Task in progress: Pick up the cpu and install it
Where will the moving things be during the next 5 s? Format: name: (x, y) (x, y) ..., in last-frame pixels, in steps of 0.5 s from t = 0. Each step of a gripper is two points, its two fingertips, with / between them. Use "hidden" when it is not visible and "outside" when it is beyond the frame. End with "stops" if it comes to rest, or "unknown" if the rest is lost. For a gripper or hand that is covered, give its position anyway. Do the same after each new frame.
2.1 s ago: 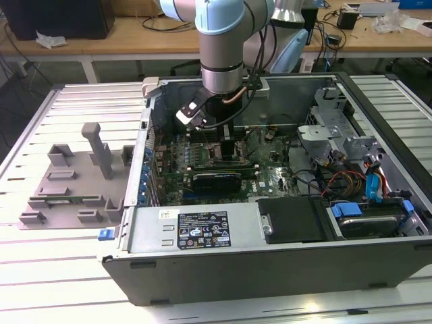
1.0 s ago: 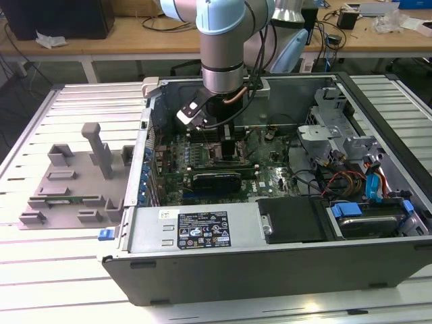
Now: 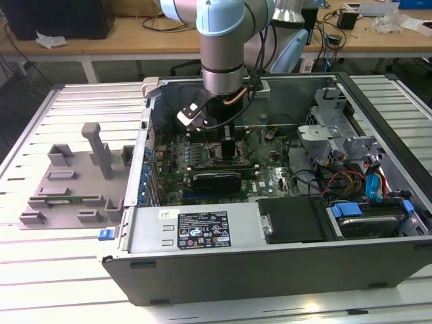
gripper: (228, 162)/(226, 147) (228, 158)/(226, 143) (228, 156)/(226, 141) (228, 155)/(226, 144) (227, 152)/(227, 148) (227, 149)/(227, 149) (227, 148)/(227, 148) (227, 143)/(227, 143) (228, 139)/(228, 139) stops

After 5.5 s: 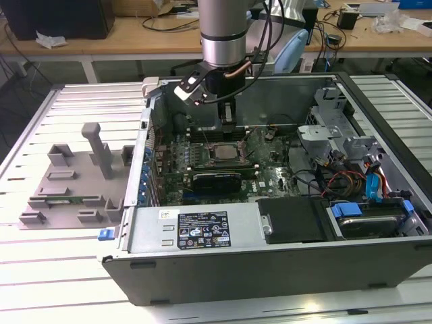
gripper: (228, 139)/(228, 139) (228, 137)/(228, 137) (228, 133)/(228, 133) (230, 132)/(230, 132) (238, 131)/(238, 131) (238, 129)/(238, 129) (242, 128)/(242, 128) (250, 128)/(250, 128) (258, 128)/(258, 128) (265, 128)/(265, 128) (270, 130)/(270, 130)

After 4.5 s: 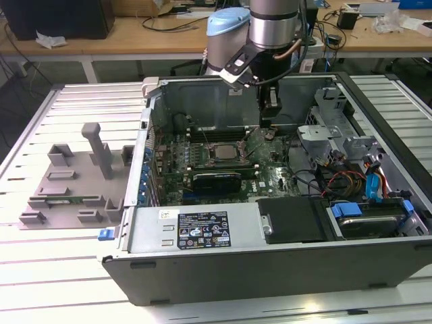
metal CPU socket load plate: (252, 142) (252, 142) (252, 142) (252, 142) (252, 142) (251, 142) (246, 141) (241, 140) (238, 141) (232, 146) (227, 152)
gripper: (265, 128)/(265, 128) (270, 130)/(270, 130) (271, 133)/(271, 133) (269, 136)/(269, 136) (268, 138)/(268, 138) (266, 138)/(266, 138) (258, 138)/(258, 138) (252, 138)/(252, 138) (247, 138)/(247, 138) (247, 138)/(247, 138) (240, 140)/(240, 139)

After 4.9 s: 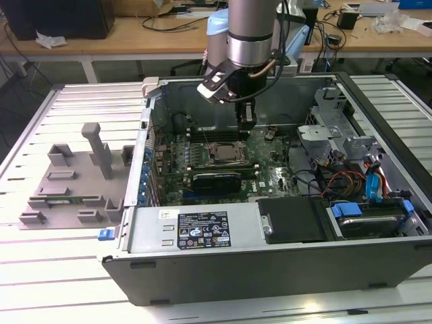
gripper: (241, 139)/(241, 139) (237, 142)/(237, 142) (233, 143)/(233, 143) (230, 145)/(230, 144) (228, 147)/(228, 147) (226, 148)/(226, 148) stops

